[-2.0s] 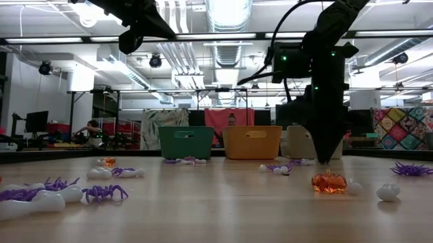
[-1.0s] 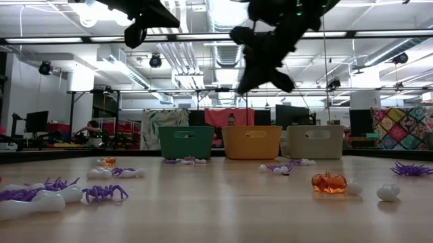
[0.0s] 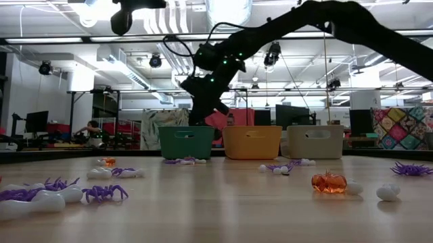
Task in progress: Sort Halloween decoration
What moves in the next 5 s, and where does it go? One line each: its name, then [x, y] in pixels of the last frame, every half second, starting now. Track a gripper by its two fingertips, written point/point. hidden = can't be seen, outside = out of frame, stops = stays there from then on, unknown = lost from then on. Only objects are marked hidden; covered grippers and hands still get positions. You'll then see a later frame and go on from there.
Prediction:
robot's left gripper: [165, 6]/[165, 6] [159, 23]/[159, 23] [155, 32]/[155, 32] [161, 44]/[161, 44] [167, 61]/[167, 61] [163, 105]/[163, 103] [161, 148]/[158, 147] [172, 153]/[169, 153] [169, 162]/[167, 162] [169, 158]/[168, 158] [175, 148]/[175, 147]
robot's right gripper: [191, 122]/[191, 122] [189, 123]/[190, 124] [199, 100]/[201, 101] [229, 40]/[230, 42] outside [242, 2]/[242, 6] [239, 14]/[239, 17] [239, 16]/[240, 20] stops

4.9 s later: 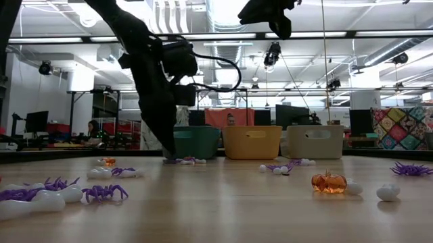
purple toy spider: [171, 161] [171, 161] [171, 161] [171, 161] [171, 161] [173, 162] [173, 162] [174, 162] [174, 161] [178, 161] [181, 161]
robot's left gripper: [172, 152]/[172, 151] [168, 145]/[165, 144] [168, 154]/[165, 154] [164, 161]/[161, 161] [163, 163]/[162, 163] [166, 142]/[166, 142] [173, 141]/[172, 140] [169, 159]/[166, 157] [167, 163]/[167, 162] [166, 159]/[166, 159] [178, 133]/[178, 133]
robot's right gripper: [240, 19]/[241, 22] [240, 19]/[241, 22] [240, 20]/[241, 24] [240, 21]/[241, 24] [240, 22]/[241, 25] [241, 27]/[242, 30] [238, 40]/[239, 42] stops

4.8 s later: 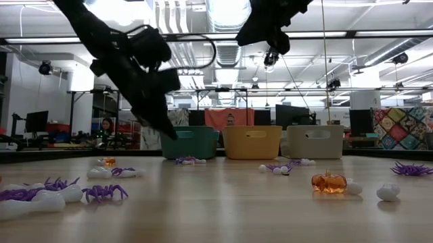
purple toy spider: [181, 161] [181, 161] [181, 161] [181, 161] [186, 116] [189, 86] [192, 79] [195, 72] stops
robot's left gripper: [175, 136]/[175, 136] [177, 144]/[177, 142] [177, 159]/[176, 157] [176, 160]/[176, 160] [181, 123]/[181, 123] [192, 70]/[192, 70] [193, 70]/[193, 70] [193, 69]/[193, 69] [194, 68]/[194, 68] [193, 67]/[193, 66] [189, 75]/[192, 68]
robot's right gripper: [238, 41]/[239, 44] [238, 42]/[239, 45] [238, 42]/[239, 45] [238, 42]/[239, 45] [237, 44]/[238, 47] [210, 59]/[215, 66] [199, 57]/[207, 66] [196, 67]/[201, 73] [196, 72]/[196, 72] [196, 71]/[196, 71] [209, 83]/[209, 83]

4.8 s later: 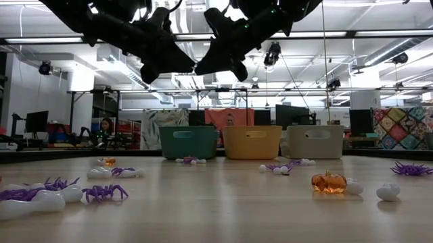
robot's left gripper: [192, 70]/[193, 65] [186, 81]/[189, 73] [186, 81]/[189, 72] [177, 93]/[181, 84] [136, 125]/[139, 119] [108, 134]/[111, 129] [103, 134]/[101, 129] [117, 126]/[108, 118] [114, 146]/[103, 140] [113, 161]/[101, 157] [112, 173]/[98, 171]
robot's right gripper: [197, 71]/[197, 71] [279, 108]/[279, 108] [310, 123]/[311, 123] [295, 109]/[301, 110] [275, 82]/[280, 83] [272, 85]/[276, 86] [270, 84]/[274, 85] [270, 84]/[274, 86] [280, 77]/[283, 79] [285, 66]/[288, 69] [282, 66]/[285, 69]

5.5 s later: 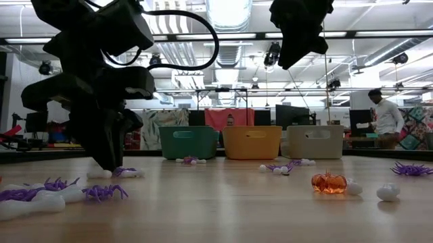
small dark decoration: [112, 169] [113, 169] [146, 112] [184, 99] [195, 119] hidden hidden hidden hidden hidden hidden
robot's left gripper: [113, 177]/[109, 178] [112, 167]/[112, 167] [156, 104]/[156, 104] [183, 98]/[183, 98] [196, 122]/[196, 122] [190, 132]/[190, 132] [192, 131]/[192, 131] [191, 131]/[191, 131] [193, 130]/[194, 130] [200, 108]/[202, 108] [192, 87]/[193, 86]
robot's right gripper: [281, 66]/[284, 69] [278, 65]/[282, 68] [270, 60]/[273, 64] [265, 57]/[269, 61] [265, 61]/[270, 64] [267, 64]/[271, 67] [258, 62]/[261, 64] [261, 73]/[264, 73] [259, 69]/[262, 70] [251, 60]/[253, 63] [233, 50]/[236, 56]

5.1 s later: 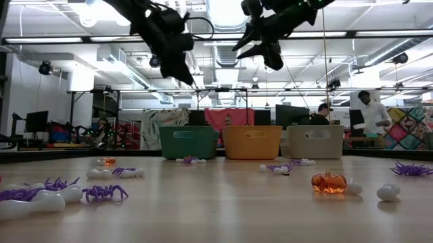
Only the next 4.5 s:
small grey decoration: [300, 161] [300, 161] [300, 161] [300, 161] [300, 161] [295, 151] [283, 126] [230, 88] [200, 105] [189, 120]
robot's left gripper: [190, 83]/[191, 81] [177, 74]/[179, 70] [172, 69]/[174, 65] [173, 72]/[174, 68] [173, 71]/[175, 68] [173, 71]/[175, 67] [177, 65]/[179, 61] [177, 62]/[179, 57] [162, 48]/[165, 43] [152, 46]/[155, 41]
robot's right gripper: [235, 52]/[237, 58] [291, 86]/[298, 89] [299, 132]/[305, 132] [304, 154]/[311, 153] [300, 164]/[304, 164] [301, 164]/[301, 164] [278, 124]/[278, 124] [222, 80]/[222, 80] [199, 102]/[199, 102] [189, 120]/[189, 120]

